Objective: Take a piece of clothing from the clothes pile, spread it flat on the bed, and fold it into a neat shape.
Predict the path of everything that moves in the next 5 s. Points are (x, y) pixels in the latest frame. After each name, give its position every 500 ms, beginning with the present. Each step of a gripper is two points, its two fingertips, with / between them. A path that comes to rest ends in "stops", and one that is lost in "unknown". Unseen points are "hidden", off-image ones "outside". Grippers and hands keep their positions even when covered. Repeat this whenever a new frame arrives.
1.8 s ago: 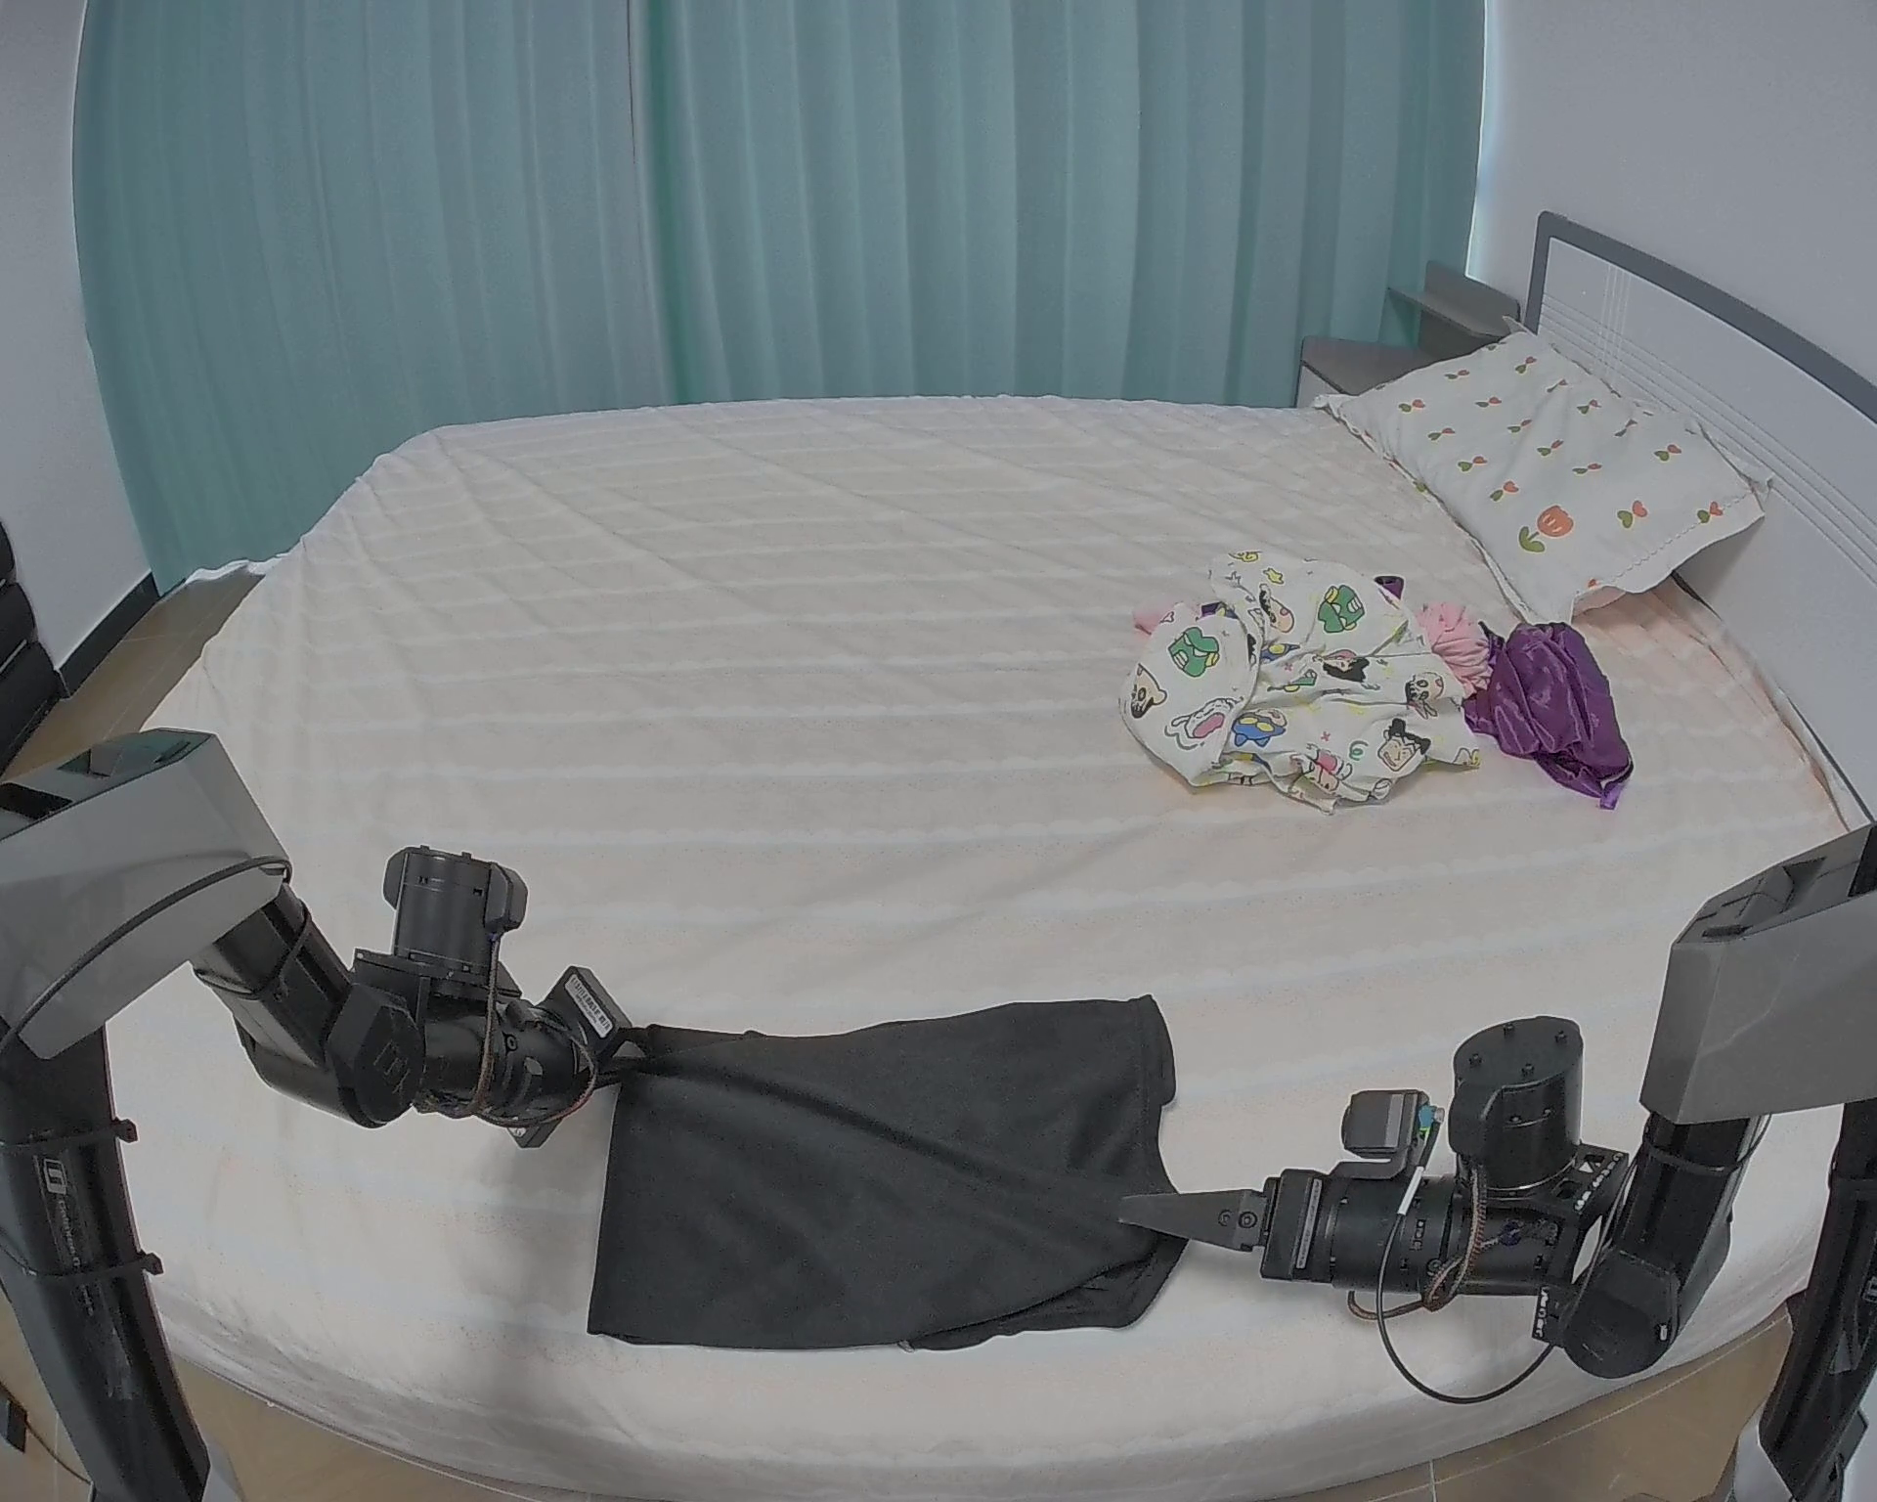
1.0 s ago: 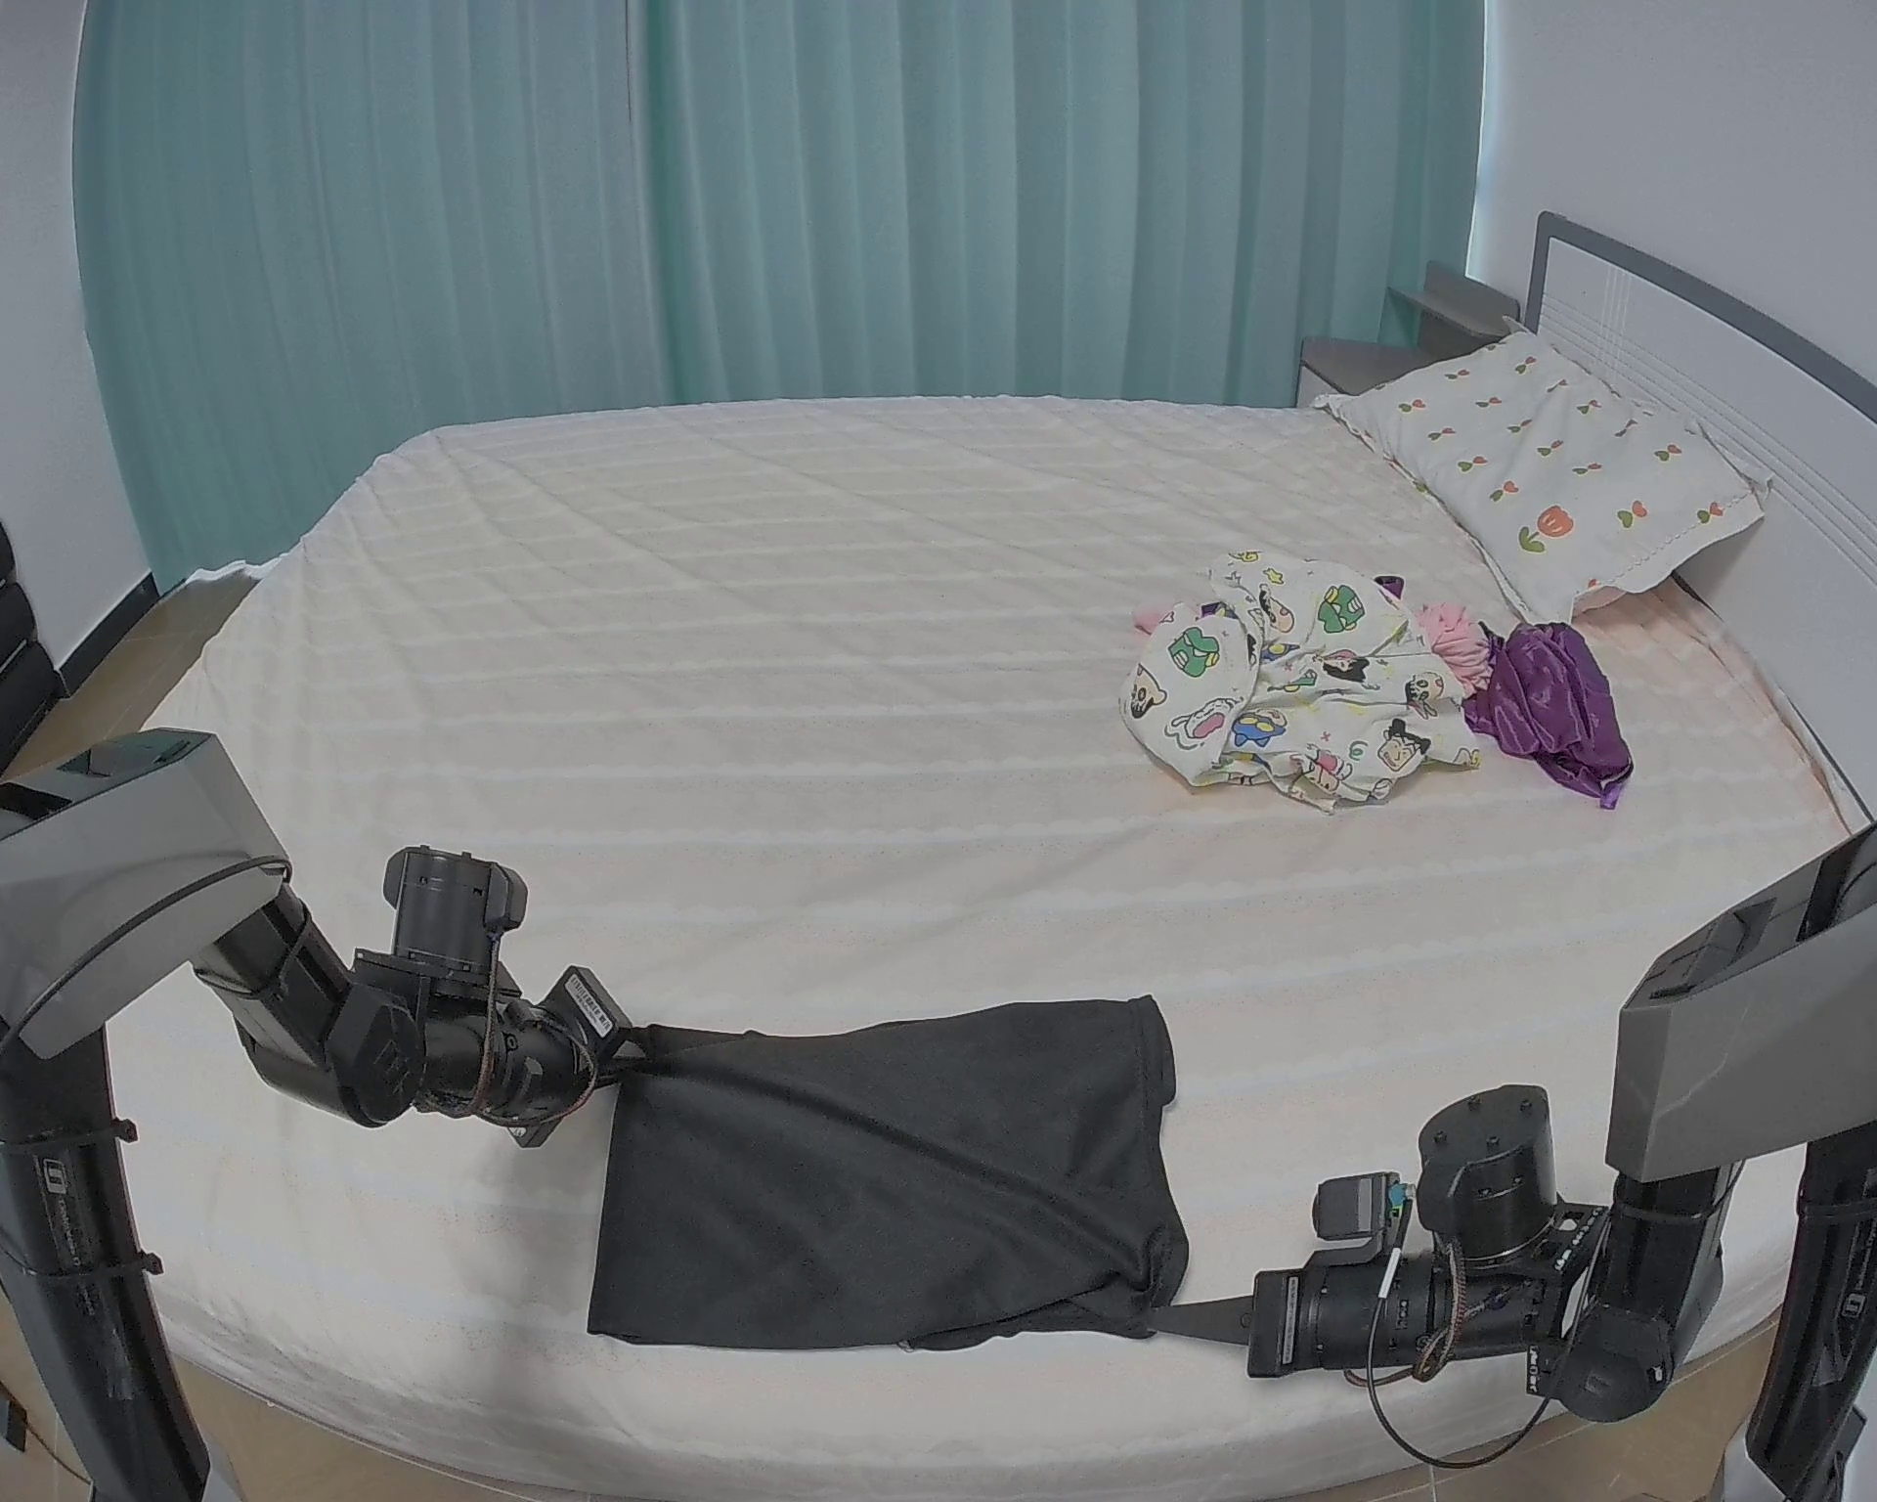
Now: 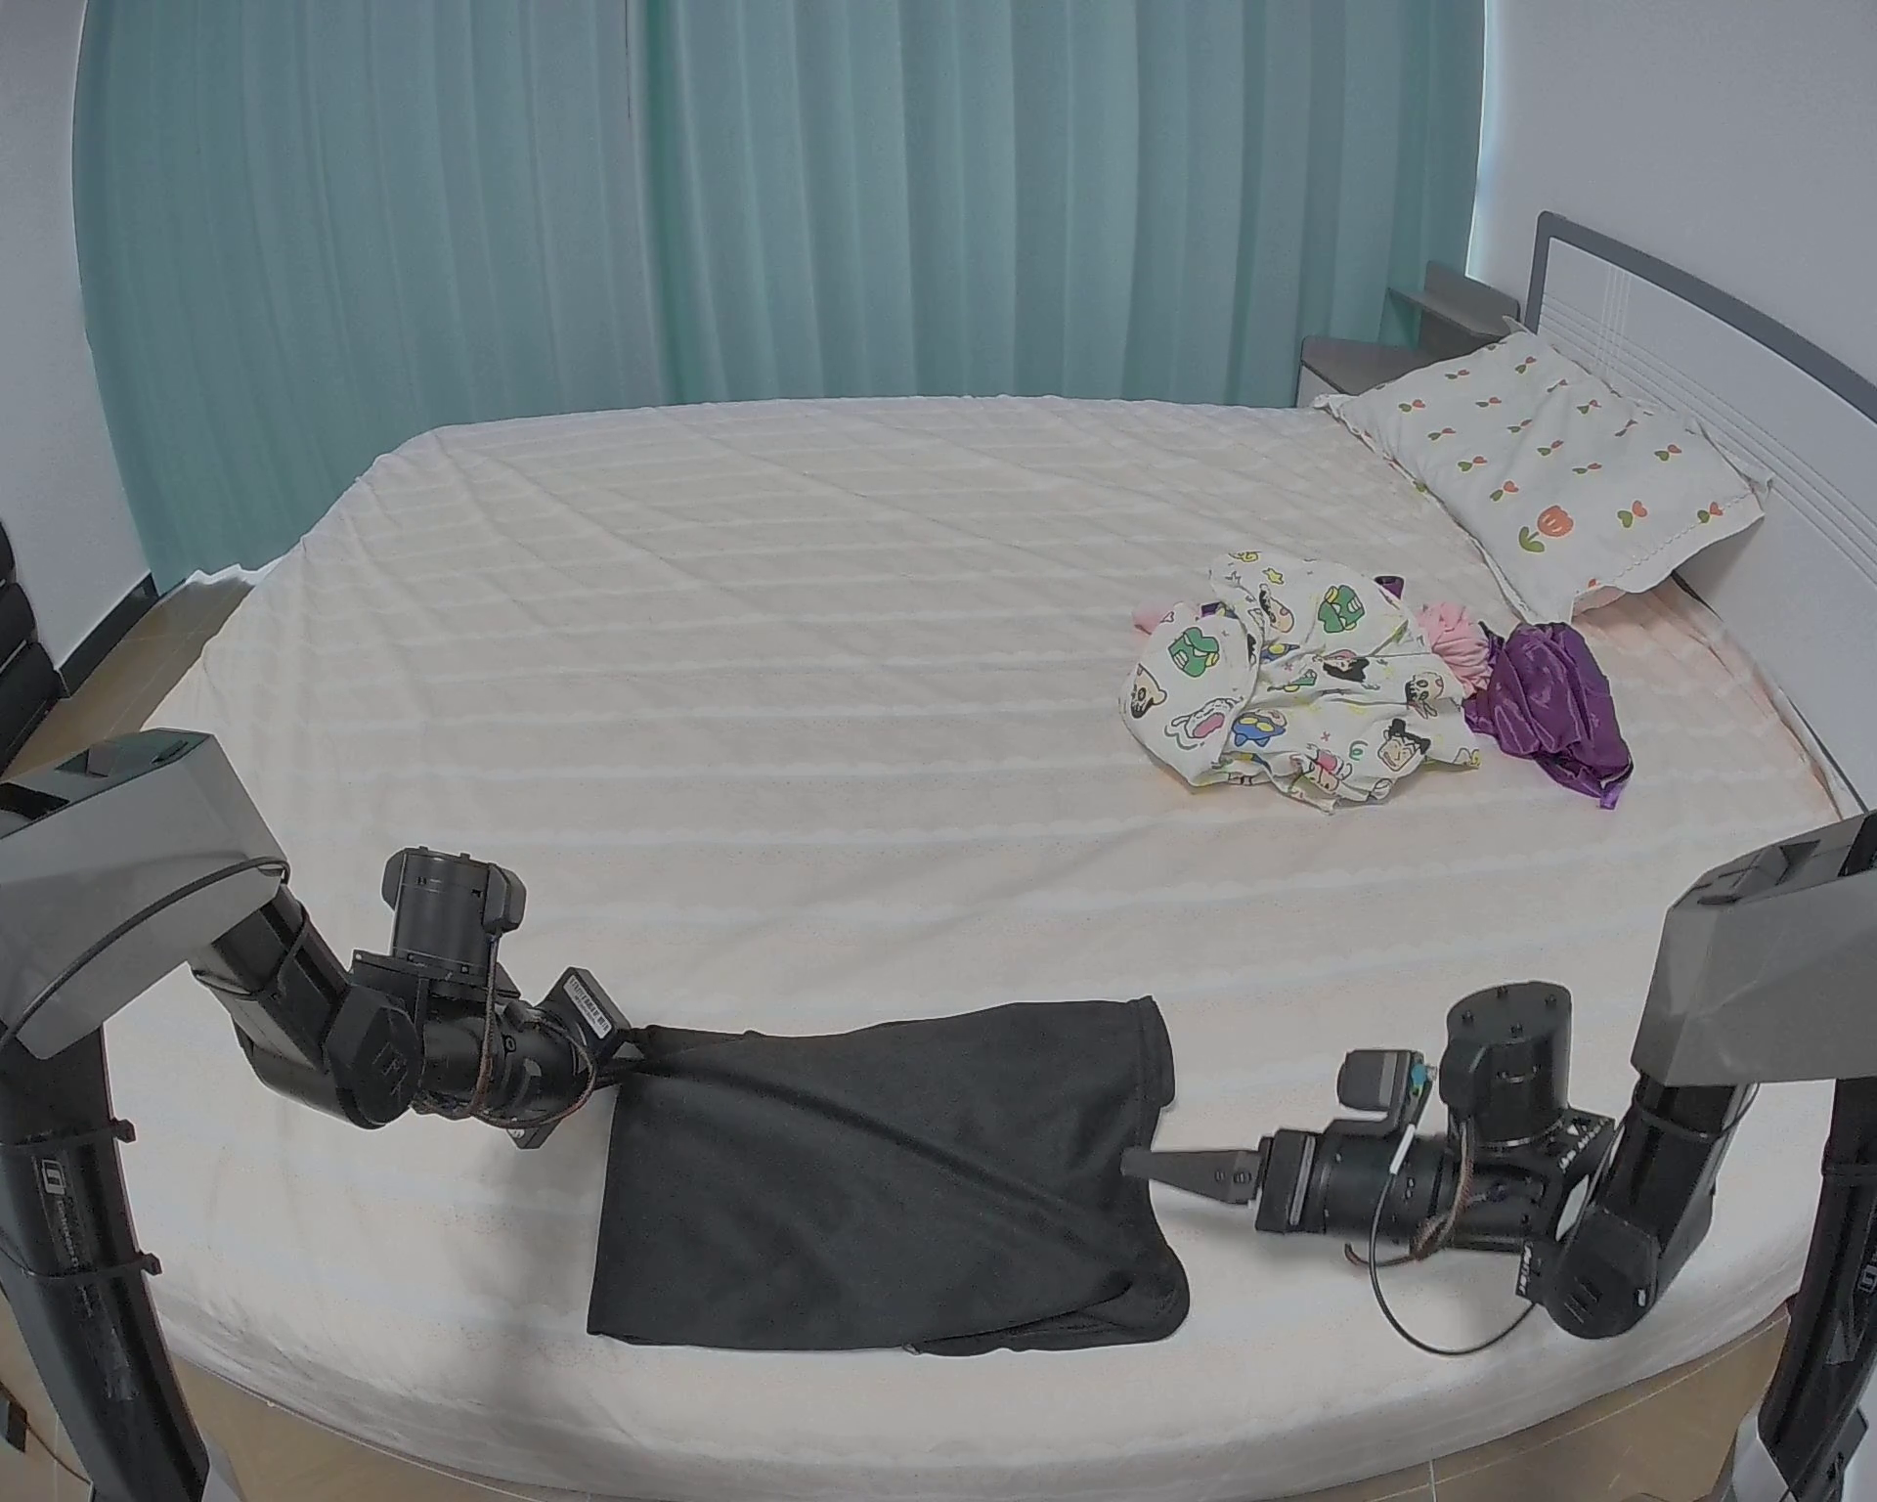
black garment: (895, 1185) (895, 1185) (895, 1177) (895, 1171) (895, 1171) (897, 1171) (903, 1173) (909, 1175) (917, 1177) (930, 1178) (942, 1179)
robot's left gripper: (631, 1065)/(637, 1058) (633, 1068)/(638, 1062) (633, 1069)/(638, 1062) (613, 1081)/(656, 1028) (568, 1022)/(629, 915) (555, 1004)/(611, 892) (559, 1007)/(615, 896) (571, 1013)/(622, 897) stops
robot's right gripper: (1133, 1155)/(1217, 1163) (1090, 978)/(1166, 1018) (1140, 957)/(1146, 961) (1115, 937)/(1185, 995) (1080, 1041)/(1166, 1093) (971, 1113)/(1070, 1146) (963, 1151)/(985, 1156) (1008, 1140)/(1017, 1142) (1030, 1150)/(1038, 1153) (1061, 1142)/(1069, 1145) (1082, 1135)/(1091, 1138)

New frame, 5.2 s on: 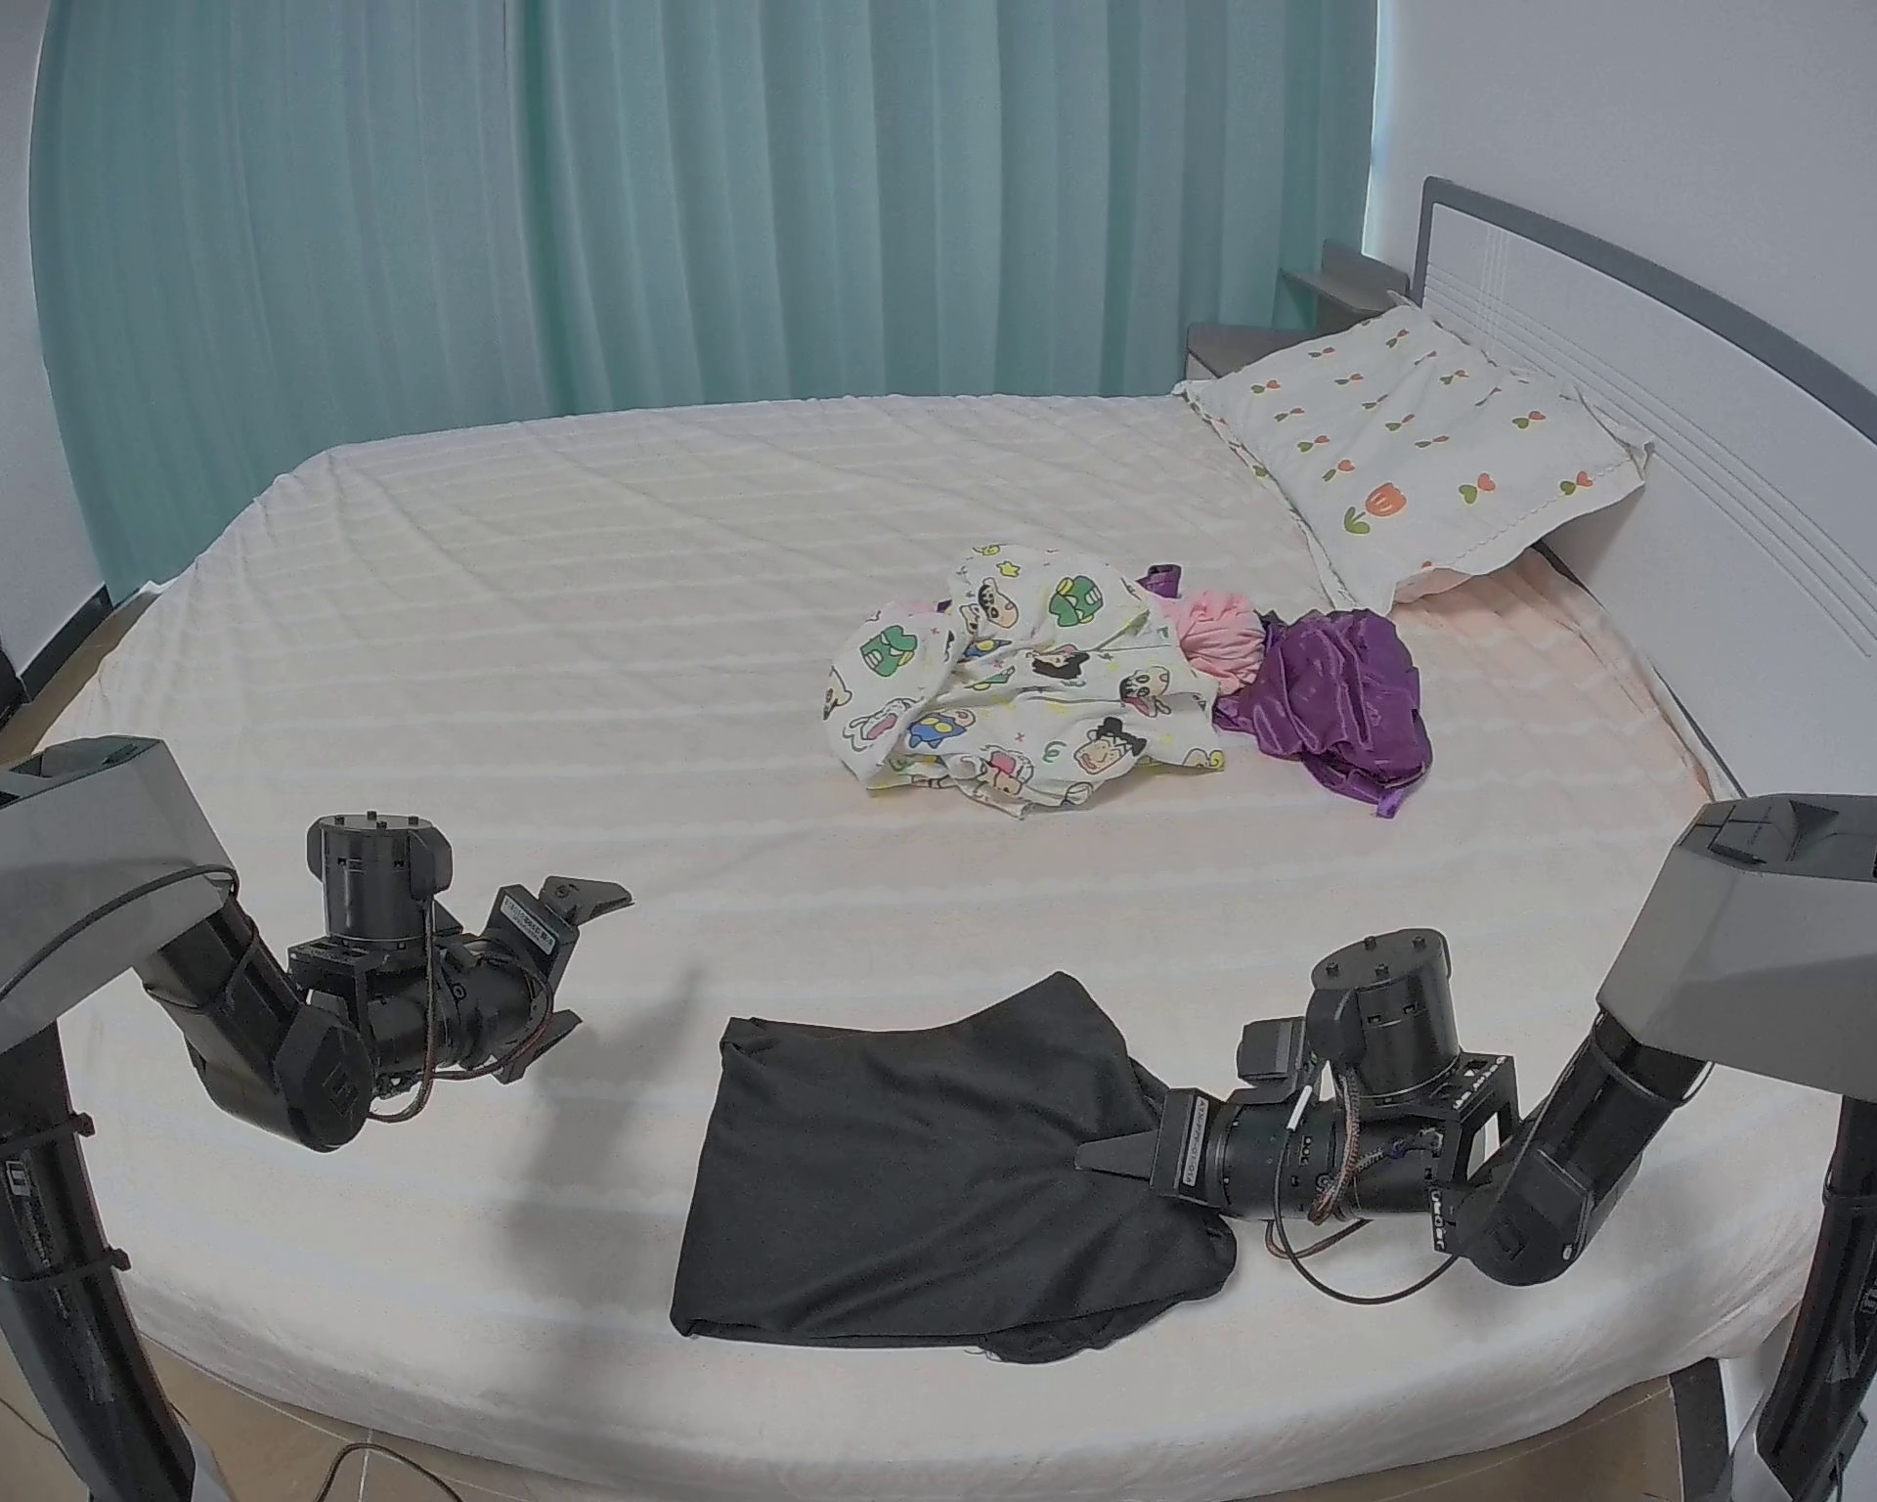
black garment: (947, 1179) (909, 1194) (886, 1203) (886, 1203) (886, 1203) (887, 1202) (895, 1200) (900, 1200) (900, 1185) (902, 1159) (902, 1142)
robot's right gripper: (1085, 1142)/(1094, 1145) (1067, 1075)/(1160, 1128) (1044, 1023)/(1127, 1100) (1086, 1045)/(1090, 1050) (1092, 1038)/(1165, 1106) (1090, 1100)/(1104, 1111) (1135, 1064)/(1140, 1069) (1170, 1045)/(1188, 1059) (1147, 1085)/(1248, 1138) (1095, 1177)/(1200, 1205) (1151, 1229)/(1157, 1231)

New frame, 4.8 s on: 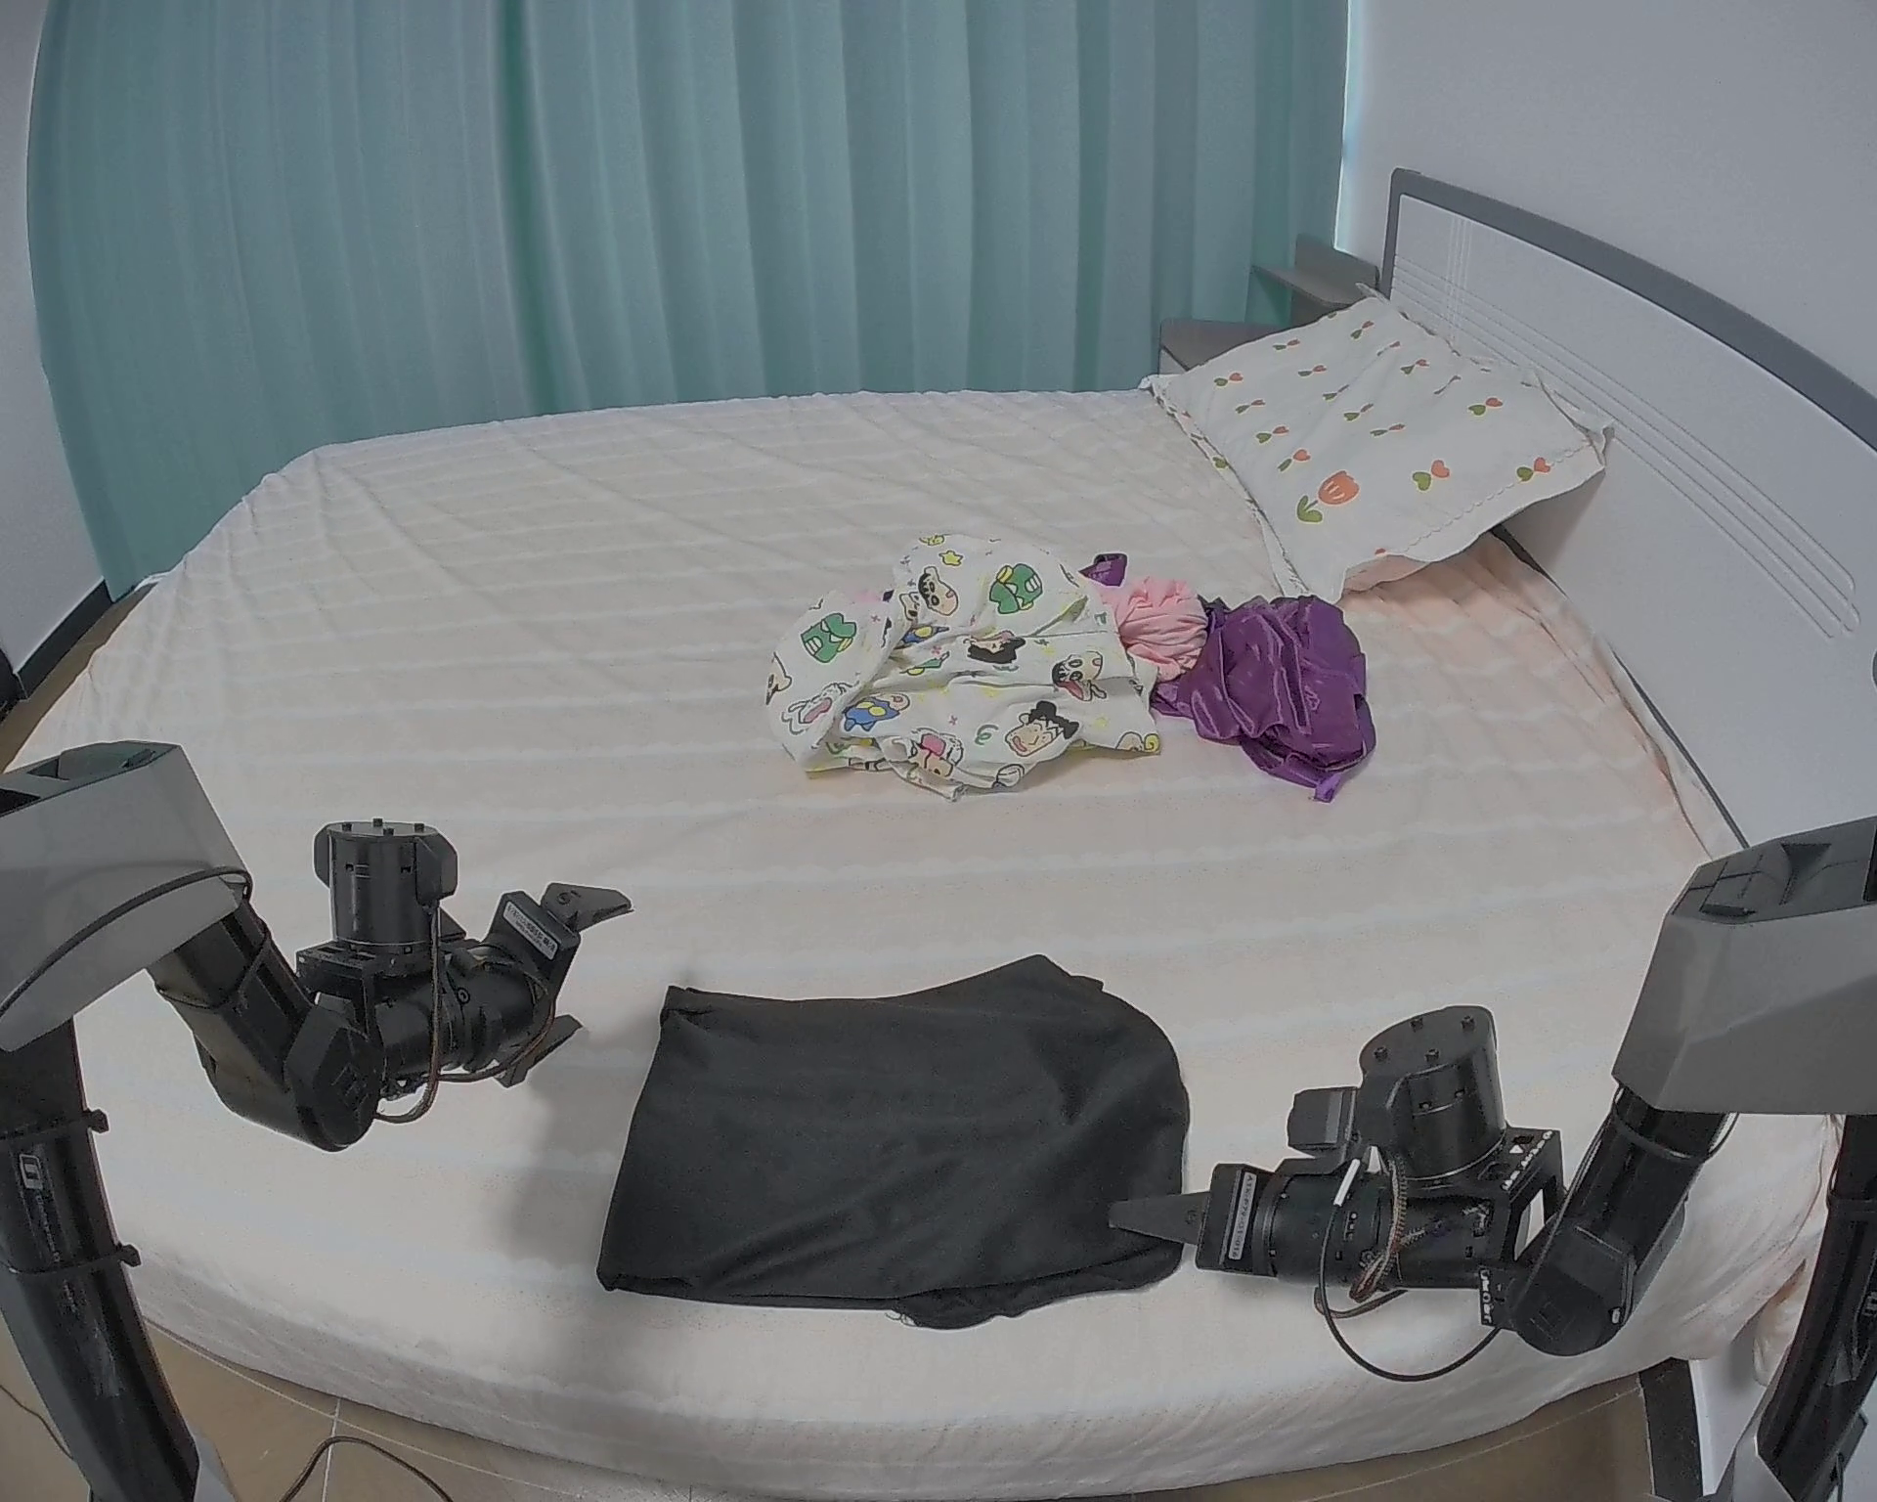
robot's left gripper: (577, 1019)/(628, 905) (578, 1019)/(628, 906) (578, 1019)/(628, 906) (578, 1022)/(628, 909) (580, 1031)/(631, 918) (581, 1034)/(632, 922) (582, 1036)/(633, 923) (653, 1046)/(720, 942) (696, 1021)/(734, 972) (705, 1004)/(710, 997) (702, 1004)/(708, 997)
robot's right gripper: (1115, 1199)/(1167, 1211) (1169, 1246)/(1175, 1247) (1161, 1243)/(1216, 1252) (1091, 997)/(1182, 1043) (1074, 965)/(1116, 991) (1128, 950)/(1133, 953) (1112, 943)/(1183, 998) (1121, 1071)/(1214, 1124) (1113, 1145)/(1213, 1187) (1144, 1228)/(1162, 1231) (1167, 1253)/(1173, 1253)

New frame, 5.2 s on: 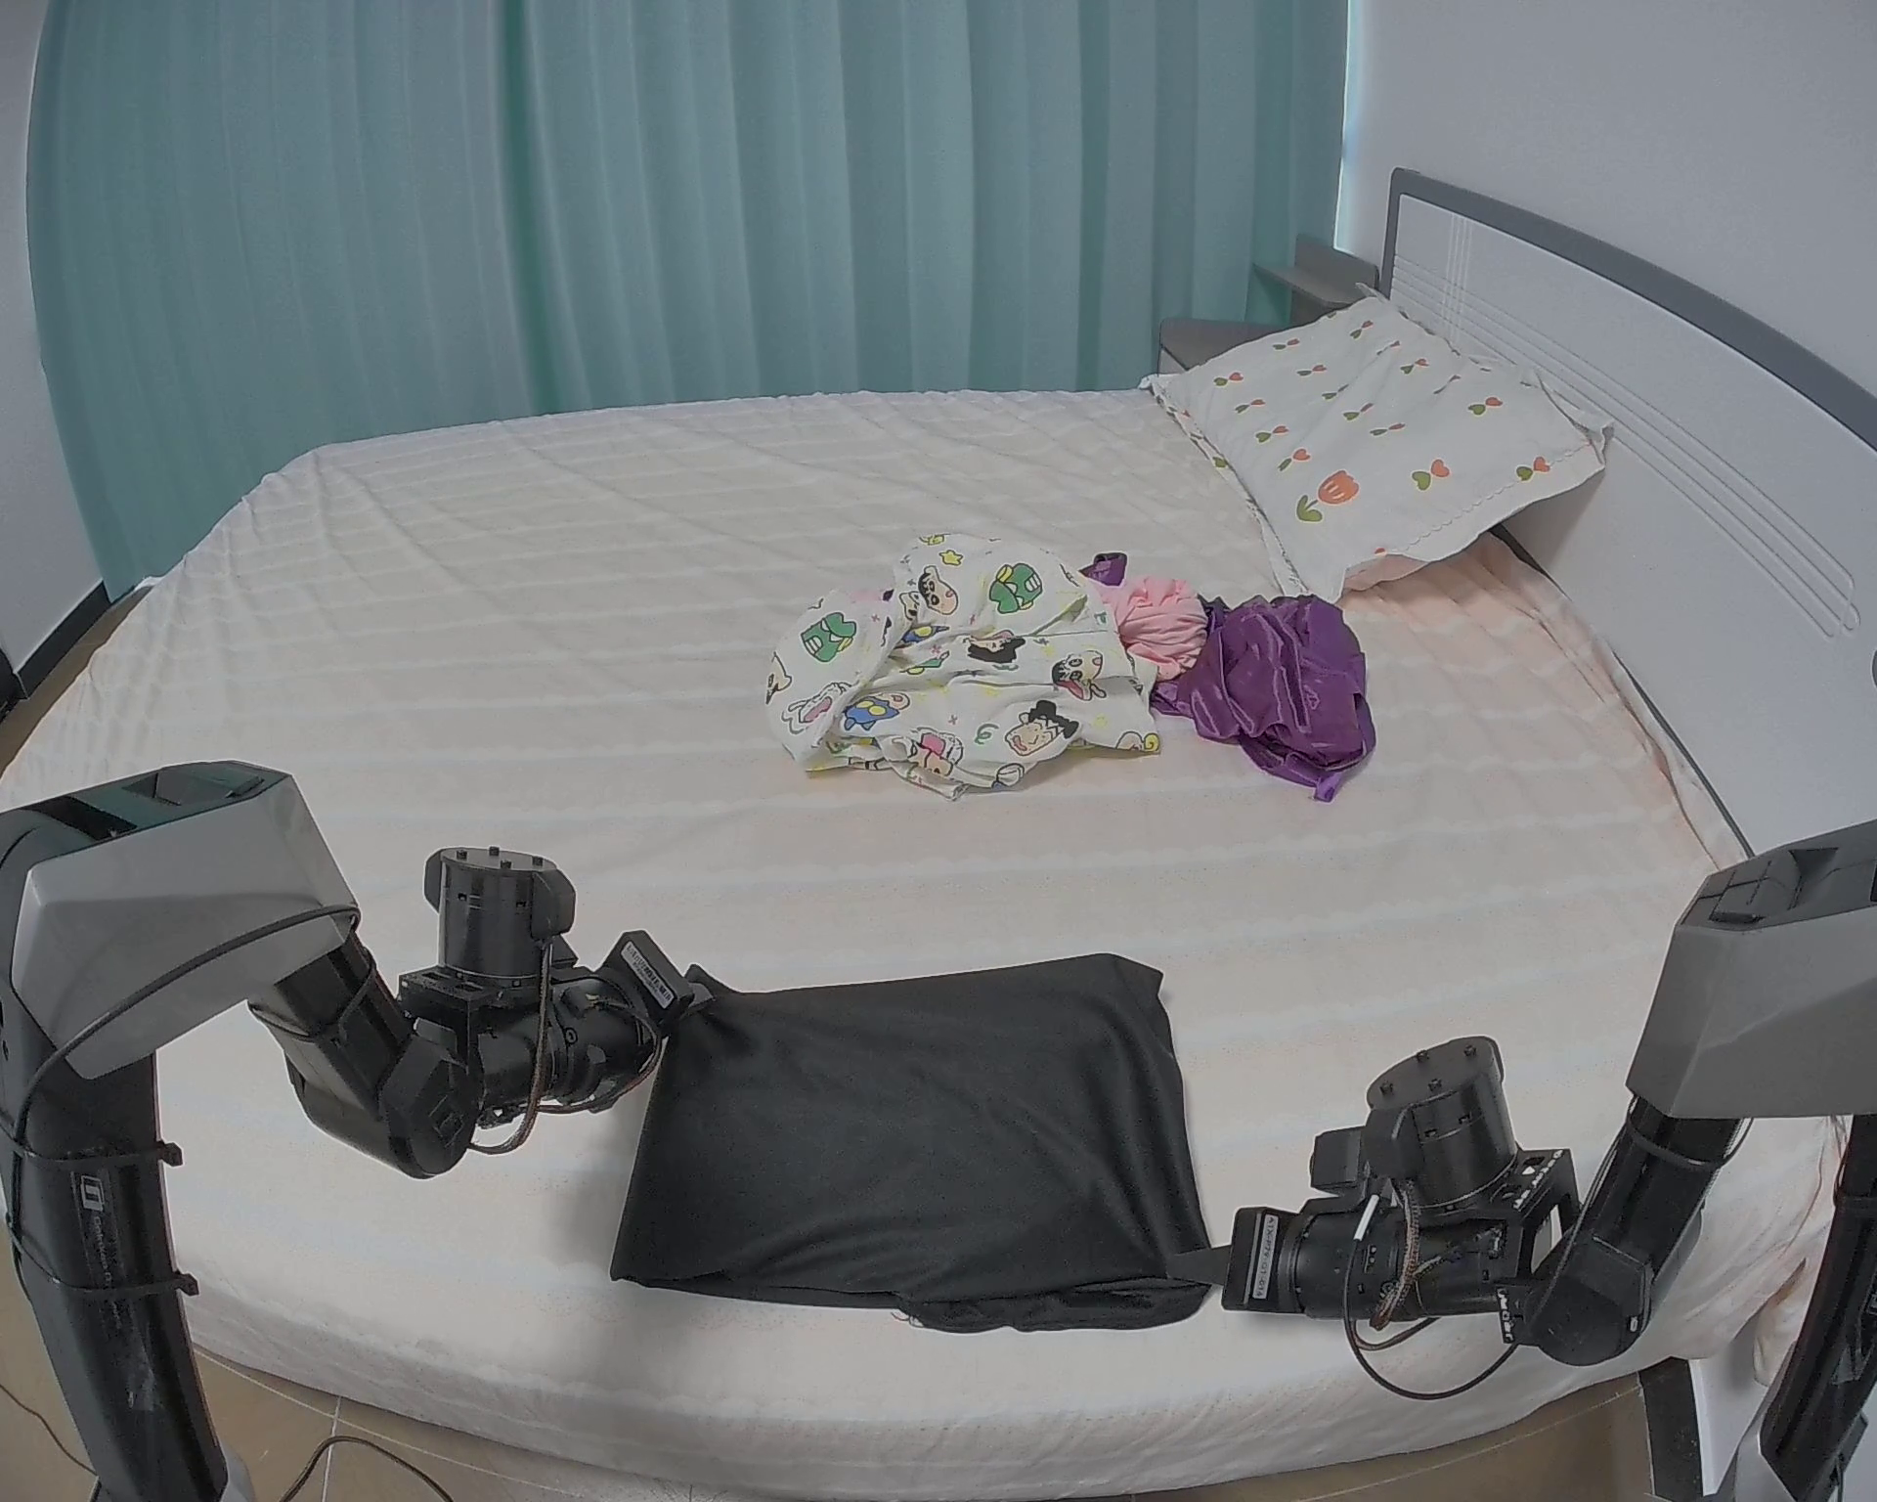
robot's left gripper: (702, 1004)/(708, 997) (693, 1020)/(719, 986) (613, 983)/(684, 877) (468, 864)/(543, 752) (194, 924)/(270, 876) (87, 1101)/(184, 1127) outside/(91, 1185) (25, 1222)/(147, 1257) (104, 1242)/(239, 1342) (117, 1265)/(252, 1350) (124, 1267)/(260, 1356)
robot's right gripper: (1174, 1255)/(1180, 1256) (1158, 1259)/(1214, 1265) (1211, 1097)/(1308, 1133) (1457, 932)/(1547, 979) (1743, 1010)/(1825, 1019) (1828, 1081)/outside (1793, 1216)/outside (1781, 1244)/outside (1777, 1254)/(1875, 1196) (1799, 1234)/outside (1760, 1268)/(1861, 1202)

